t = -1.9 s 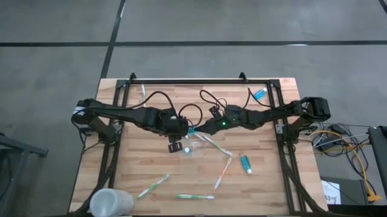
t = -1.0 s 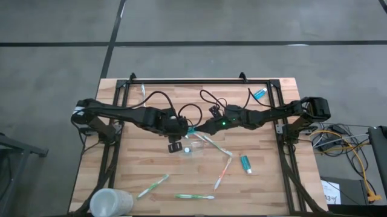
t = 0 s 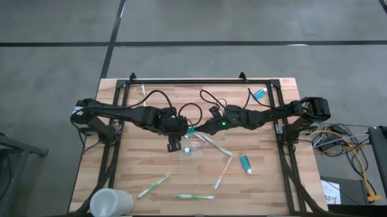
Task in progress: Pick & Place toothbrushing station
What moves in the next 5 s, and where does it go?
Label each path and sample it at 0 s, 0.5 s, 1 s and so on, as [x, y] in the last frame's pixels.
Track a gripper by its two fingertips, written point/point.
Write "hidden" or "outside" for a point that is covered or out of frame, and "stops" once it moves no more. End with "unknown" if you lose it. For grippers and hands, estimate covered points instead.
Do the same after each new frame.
blue toothpaste tube: [186, 131] [186, 130] [185, 130] [184, 128] [184, 127] [184, 126] [184, 126] [184, 125] stops
robot's left gripper: [180, 127]/[181, 134] [180, 127]/[181, 135] [178, 119]/[180, 127] [171, 110]/[174, 117] [170, 111]/[172, 119] [164, 117]/[166, 124] [168, 125]/[168, 131] [168, 123]/[168, 129] [171, 121]/[172, 128] stops
robot's right gripper: [194, 129]/[195, 129] [193, 129]/[194, 129] [194, 129]/[194, 129] [192, 125]/[192, 125] [193, 125]/[193, 125] [193, 125]/[193, 124] [193, 124]/[193, 124] [193, 123]/[193, 122] stops

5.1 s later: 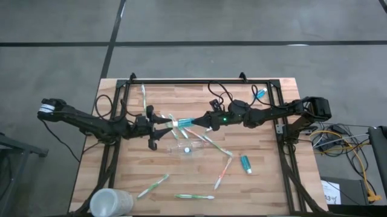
robot's left gripper: [171, 119]/[172, 127] [173, 118]/[174, 126] [179, 120]/[179, 128] [176, 118]/[177, 126] stops

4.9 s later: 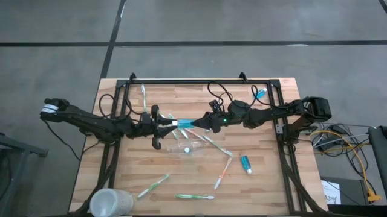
blue toothpaste tube: [183, 124] [183, 124] [183, 125] [183, 125] [183, 127] [182, 130] [179, 129] [178, 132] [180, 140] [179, 144] [179, 147]
robot's left gripper: [175, 120]/[176, 125] [175, 120]/[176, 125] [176, 121]/[176, 126] [175, 122]/[175, 126] [175, 125]/[175, 130] [177, 127]/[176, 132] [171, 124]/[172, 129] [173, 127]/[174, 132] [177, 137]/[178, 142] [179, 142]/[179, 147] [180, 142]/[181, 148]

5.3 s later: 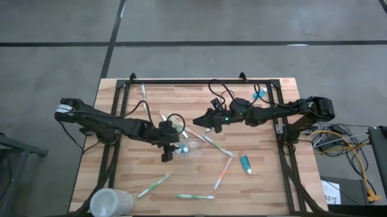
robot's left gripper: [180, 141]/[180, 148] [186, 128]/[187, 135] [184, 116]/[185, 124] [187, 116]/[188, 123] [171, 110]/[172, 116] [167, 111]/[168, 117] [166, 111]/[167, 118] [153, 94]/[156, 98] [155, 95]/[159, 98] [155, 94]/[159, 97] [156, 99]/[159, 103]
robot's right gripper: [193, 122]/[193, 121] [196, 122]/[195, 121] [215, 111]/[216, 110] [226, 116]/[226, 115] [229, 129]/[230, 128] [227, 137]/[228, 136] [220, 149]/[221, 147] [218, 146]/[219, 142] [217, 139]/[218, 133] [225, 134]/[224, 128] [233, 146]/[232, 140]

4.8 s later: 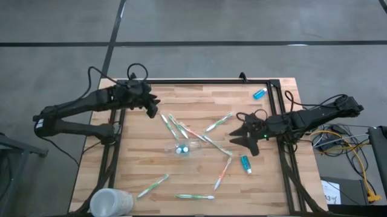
robot's left gripper: [156, 96]/[159, 99] [157, 100]/[160, 105] [158, 99]/[160, 105] [162, 102]/[162, 108] [156, 98]/[156, 104] stops
robot's right gripper: [230, 142]/[230, 136] [237, 146]/[237, 139] [241, 154]/[242, 150] [244, 164]/[248, 161] [248, 176]/[253, 173] [248, 177]/[253, 173] [247, 176]/[253, 173] [245, 178]/[251, 174] [246, 177]/[251, 174] stops

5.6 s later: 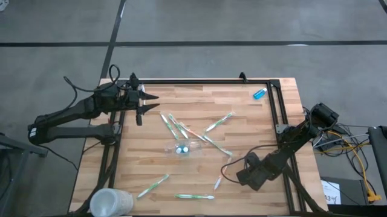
robot's left gripper: [156, 96]/[157, 102] [156, 96]/[157, 102] [156, 96]/[157, 102] [158, 96]/[159, 102] [156, 96]/[156, 102] [146, 104]/[147, 110] stops
robot's right gripper: [246, 175]/[249, 174] [241, 175]/[243, 171] [254, 158]/[257, 153] [254, 158]/[257, 154] [254, 158]/[257, 154] [254, 158]/[257, 154] [254, 158]/[257, 154] [254, 158]/[257, 154] [255, 159]/[258, 155] [271, 173]/[274, 169] [270, 175]/[273, 171]

